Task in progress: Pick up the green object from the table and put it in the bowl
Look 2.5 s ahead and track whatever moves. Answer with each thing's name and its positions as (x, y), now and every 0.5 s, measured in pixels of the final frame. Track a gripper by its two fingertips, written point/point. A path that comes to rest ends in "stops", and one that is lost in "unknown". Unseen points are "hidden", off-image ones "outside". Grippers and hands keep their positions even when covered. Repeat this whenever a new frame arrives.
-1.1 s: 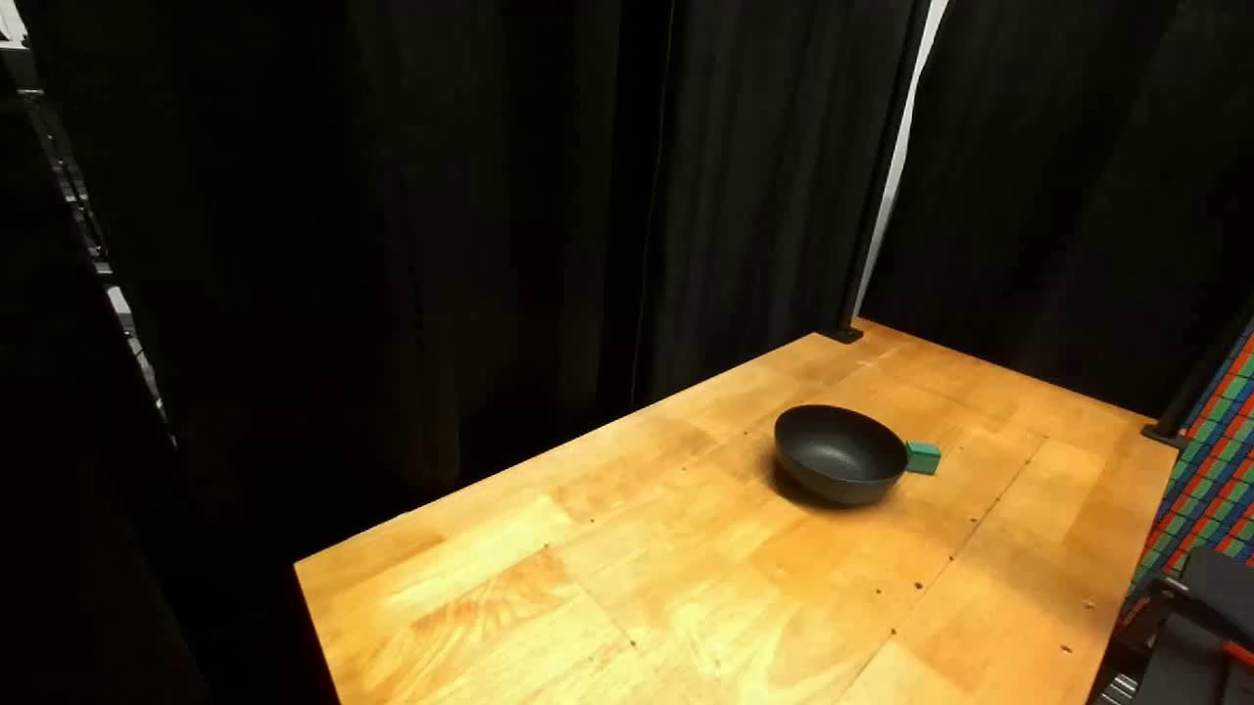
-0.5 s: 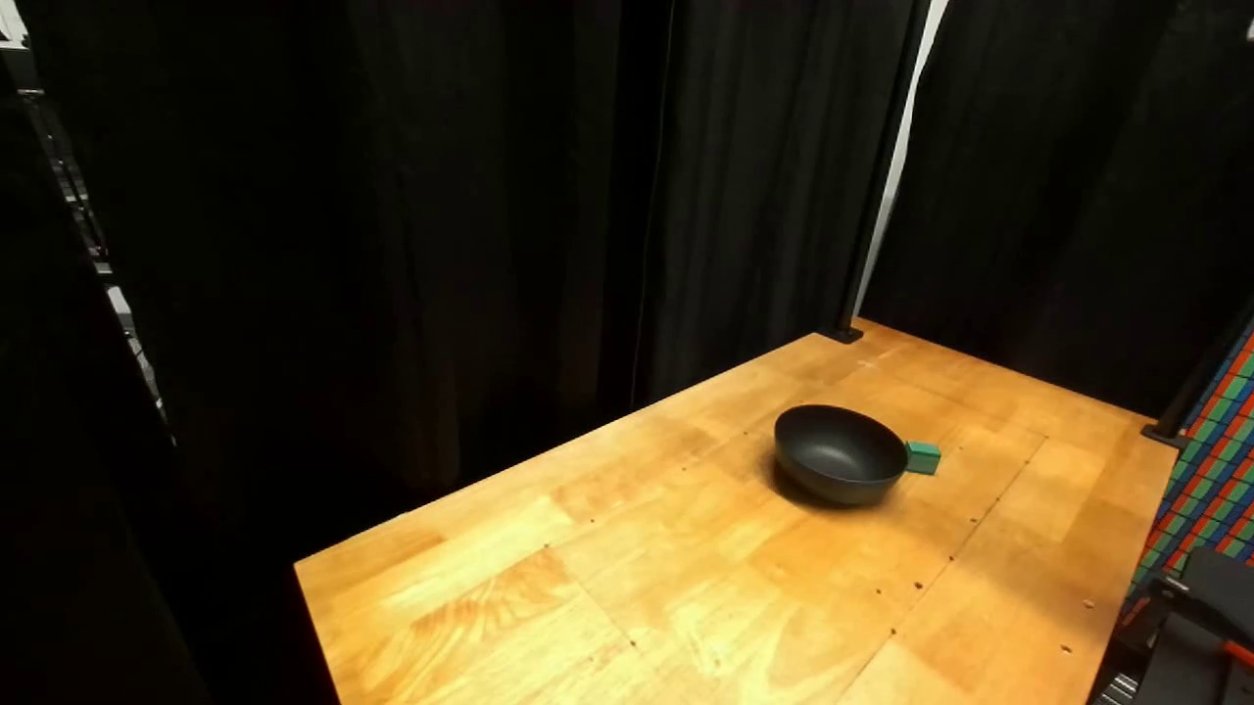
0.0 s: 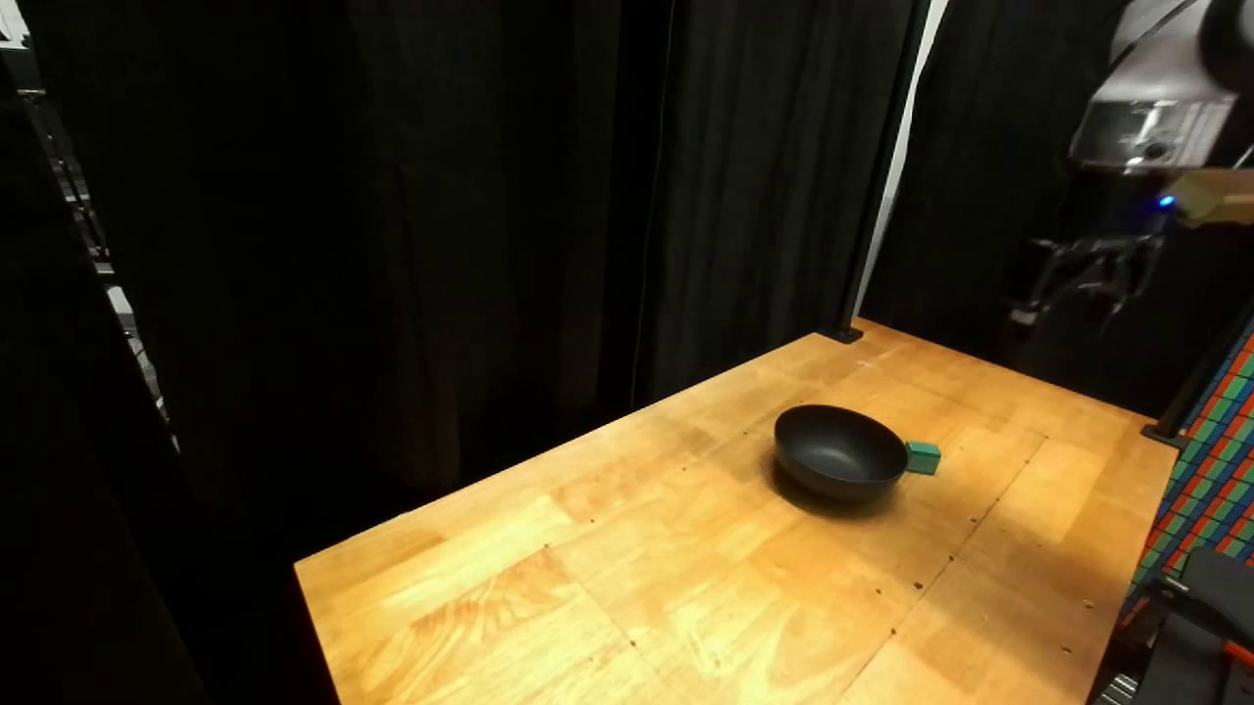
green block: (923, 458) (923, 458) (923, 458) (924, 459) (929, 455) (933, 417)
gripper: (1086, 335)/(1023, 345) (1027, 391)/(955, 397) (995, 416)/(927, 416) (968, 441)/(902, 435) (963, 466)/(916, 460) (963, 445)/(930, 440)

